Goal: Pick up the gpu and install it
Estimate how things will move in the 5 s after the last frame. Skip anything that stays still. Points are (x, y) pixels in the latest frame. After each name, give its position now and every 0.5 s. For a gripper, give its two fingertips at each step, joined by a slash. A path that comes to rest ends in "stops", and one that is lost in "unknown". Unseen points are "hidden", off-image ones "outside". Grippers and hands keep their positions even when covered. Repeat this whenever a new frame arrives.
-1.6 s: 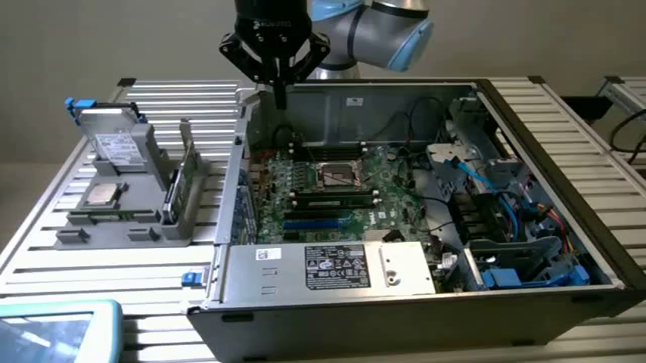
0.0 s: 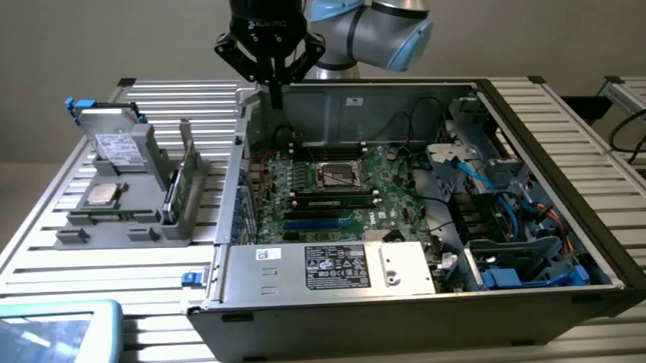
gripper: (277, 104)/(277, 104) (263, 105)/(262, 105) (249, 105)/(248, 105) (239, 105)/(239, 105) (229, 105)/(229, 105) (215, 105)/(214, 105) (203, 106)/(202, 106) (192, 107)/(192, 107) (183, 110)/(182, 110) (169, 111)/(168, 111) (159, 112)/(158, 112)

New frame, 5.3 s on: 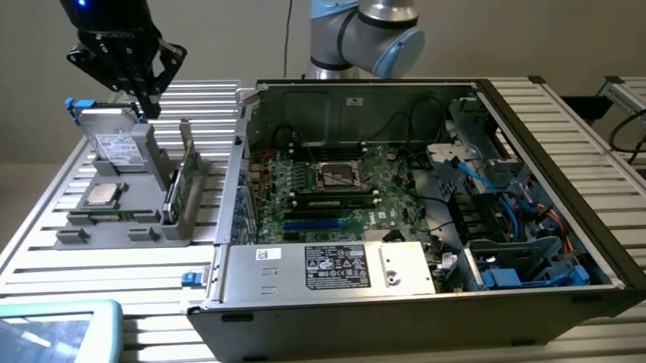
gripper: (154, 113)/(153, 113) (147, 114)/(147, 114) (147, 114)/(147, 114) (147, 114)/(147, 114) (153, 114)/(141, 114) (160, 114)/(134, 113) (164, 116)/(130, 114) (165, 121)/(132, 120) (166, 127)/(134, 125) (166, 132)/(134, 130) (165, 134)/(133, 133)

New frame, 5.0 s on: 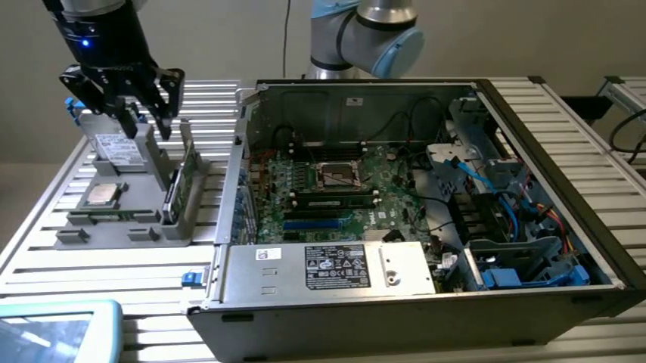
gripper: (165, 134)/(133, 133) (166, 138)/(134, 137) (170, 141)/(139, 139) (171, 146)/(141, 144) (173, 150)/(143, 149) (175, 155)/(145, 153) (177, 159)/(147, 157) (180, 163)/(151, 161) (181, 168)/(153, 166) (183, 172)/(155, 170) (185, 175)/(157, 173)

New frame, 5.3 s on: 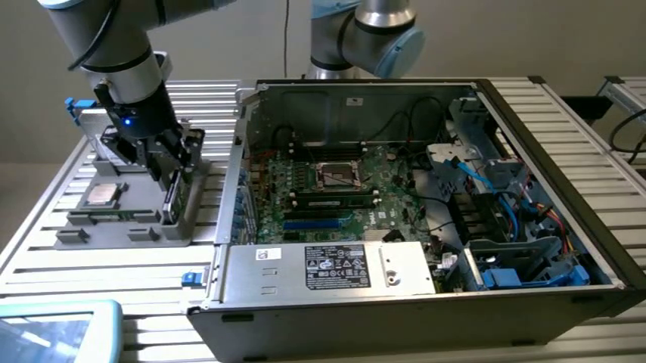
green graphics card: (181, 184) (181, 184) (181, 184) (181, 184) (181, 184) (180, 184) (180, 184) (180, 184) (178, 179) (175, 174) (173, 169)
gripper: (186, 176)/(158, 175) (187, 179)/(159, 178) (187, 182)/(159, 180) (188, 182)/(160, 181) (188, 184)/(161, 182) (189, 185)/(162, 183) (189, 186)/(165, 185) (183, 187)/(172, 186) (183, 187)/(172, 186) (181, 182)/(170, 182) (178, 175)/(167, 174)

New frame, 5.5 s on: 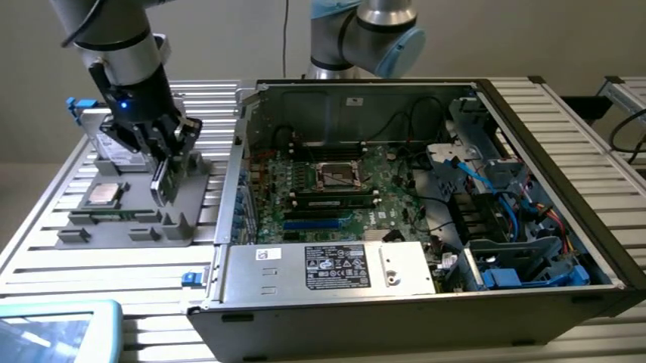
green graphics card: (171, 164) (167, 154) (164, 144) (167, 133) (175, 122) (185, 111) (199, 105) (213, 98) (230, 94) (247, 91) (264, 90)
gripper: (175, 166)/(163, 165) (170, 155)/(159, 154) (169, 144)/(157, 143) (172, 132)/(160, 131) (178, 119)/(165, 118) (190, 104)/(176, 103) (203, 95)/(189, 94) (219, 90)/(206, 89) (237, 86)/(223, 85) (254, 84)/(240, 83) (272, 83)/(258, 82)

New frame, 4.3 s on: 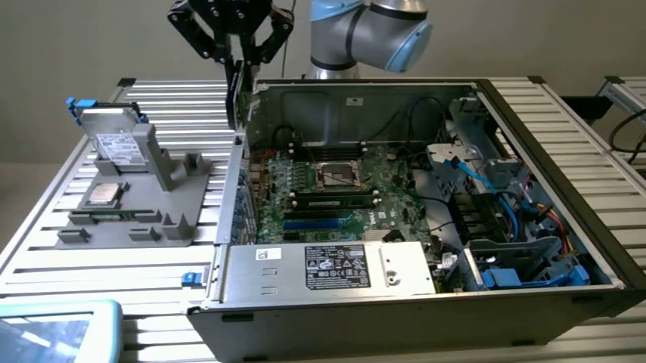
green graphics card: (240, 92) (258, 90) (275, 90) (294, 90) (313, 88) (331, 86) (344, 85) (353, 85) (354, 85) (358, 85) (365, 86)
gripper: (247, 85)/(233, 84) (265, 84)/(251, 82) (282, 83)/(269, 82) (300, 83)/(287, 82) (317, 83)/(304, 82) (335, 83)/(321, 82) (351, 83)/(338, 81) (355, 82)/(342, 81) (356, 82)/(343, 81) (362, 82)/(349, 81) (368, 83)/(355, 81)

